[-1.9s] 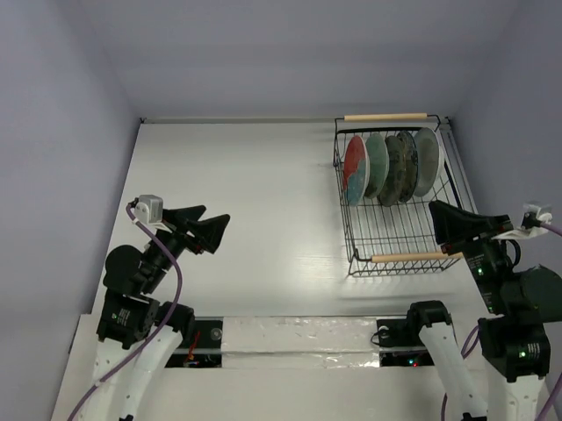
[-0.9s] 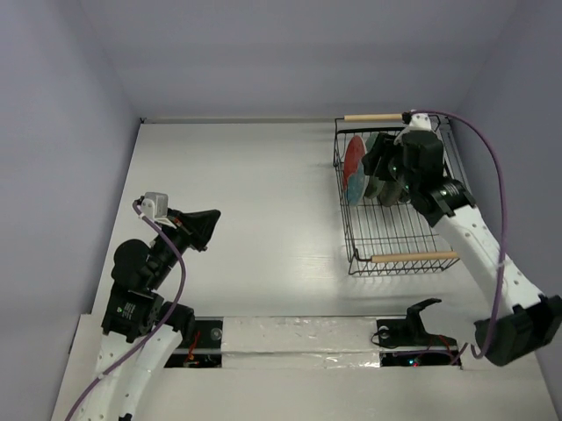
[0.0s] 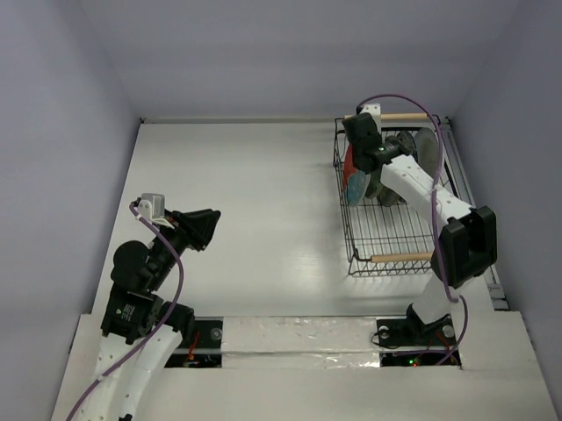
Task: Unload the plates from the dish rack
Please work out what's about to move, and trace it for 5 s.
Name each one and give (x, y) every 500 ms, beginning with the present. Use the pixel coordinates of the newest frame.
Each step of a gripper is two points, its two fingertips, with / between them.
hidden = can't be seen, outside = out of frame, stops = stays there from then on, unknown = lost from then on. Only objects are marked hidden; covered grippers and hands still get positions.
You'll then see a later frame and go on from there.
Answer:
red and teal flower plate: (356, 170) (356, 158) (294, 170) (245, 186) (234, 200) (239, 204) stops
light green flower plate: (375, 166) (375, 166) (375, 166) (375, 166) (375, 166) (375, 166) (375, 166) (375, 166) (375, 166) (374, 159) (328, 134)
right gripper: (354, 159)/(362, 157) (353, 147)/(358, 146) (304, 160)/(309, 161) (264, 176)/(268, 179) (250, 190)/(256, 194) (248, 196)/(265, 200) (294, 157)/(297, 169) (368, 165)/(380, 163) (375, 162)/(383, 161) (375, 153)/(380, 152) (347, 142)/(351, 145)

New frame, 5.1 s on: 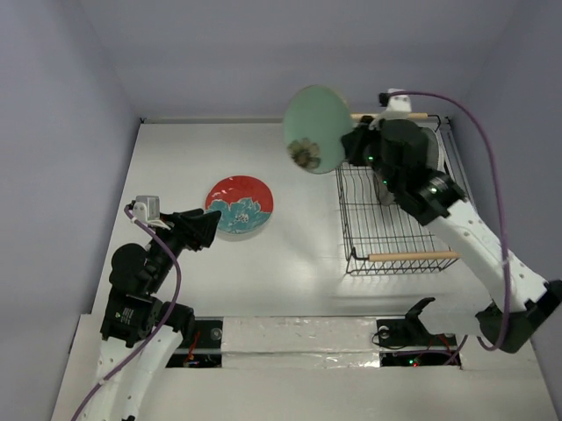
light green flower plate: (318, 129) (235, 193) (238, 202) (240, 205) (241, 206) (241, 206) (241, 206) (241, 206) (241, 206) (241, 206) hidden
grey reindeer plate: (389, 170) (389, 170) (389, 170) (389, 170) (389, 170) (389, 170) (389, 170) (390, 167) (378, 154) (278, 164) (239, 200)
right gripper: (341, 139)/(344, 144) (256, 193)/(262, 196) (257, 203)/(263, 206) (253, 201)/(269, 207) (275, 195)/(291, 199) (369, 172)/(380, 176) (381, 176)/(394, 174) (389, 170)/(395, 169) (387, 172)/(391, 173) (298, 169)/(304, 172) (257, 201)/(263, 204)

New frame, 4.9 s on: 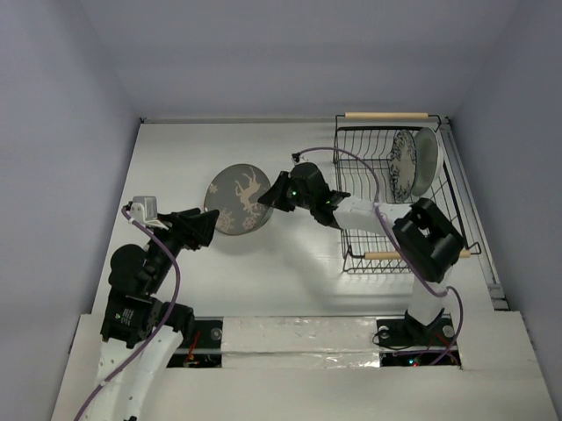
cream plate with blue floral rim: (404, 166) (404, 166) (404, 166) (404, 166) (404, 166) (404, 166) (404, 166) (404, 166) (403, 164) (409, 162) (384, 135)
right gripper: (257, 201)/(263, 203) (253, 202)/(263, 206) (254, 210)/(274, 215) (337, 182)/(349, 187) (378, 174)/(389, 178) (388, 177)/(399, 177) (391, 174)/(403, 175) (394, 171)/(405, 171) (394, 170)/(402, 169) (403, 171)/(408, 170) (392, 159)/(396, 162)

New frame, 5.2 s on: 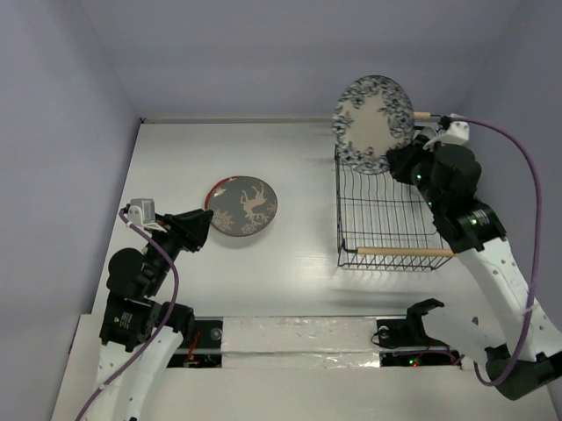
cream plate with blue floral rim: (373, 125) (252, 174) (236, 196) (239, 203) (240, 205) stops
right gripper: (386, 154)/(391, 159) (273, 189)/(277, 192) (254, 210)/(259, 212) (254, 218)/(259, 220) (250, 215)/(262, 221) (258, 215)/(278, 220) (311, 209)/(317, 212) (394, 176)/(404, 182) (409, 174)/(421, 177) (413, 174)/(423, 175) (414, 174)/(420, 174)

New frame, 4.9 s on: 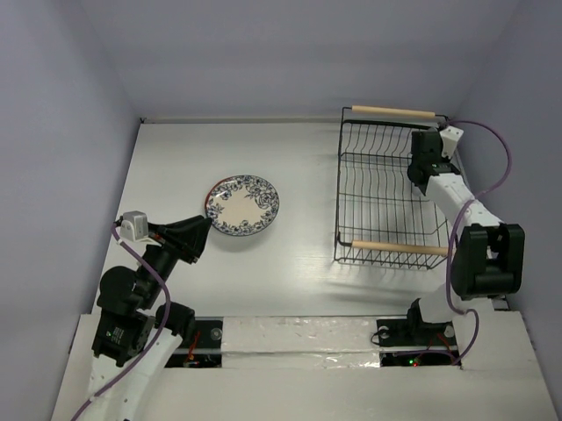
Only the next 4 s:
white deep plate with pale blue rim: (426, 160) (423, 147) (320, 125) (241, 190) (235, 192) (238, 196) stops
left gripper: (202, 216)/(212, 219) (203, 215)/(213, 218) (201, 212)/(213, 214) (193, 210)/(218, 212) (192, 210)/(217, 211) (192, 210)/(217, 211) (192, 210)/(217, 211) (190, 210)/(219, 211) (184, 202)/(214, 203)
right gripper: (414, 174)/(420, 175) (416, 173)/(421, 174) (336, 147)/(342, 152) (262, 196)/(267, 198) (255, 198)/(262, 203) (255, 200)/(265, 207) (256, 199)/(271, 209) (265, 182)/(286, 189) (377, 158)/(388, 155)

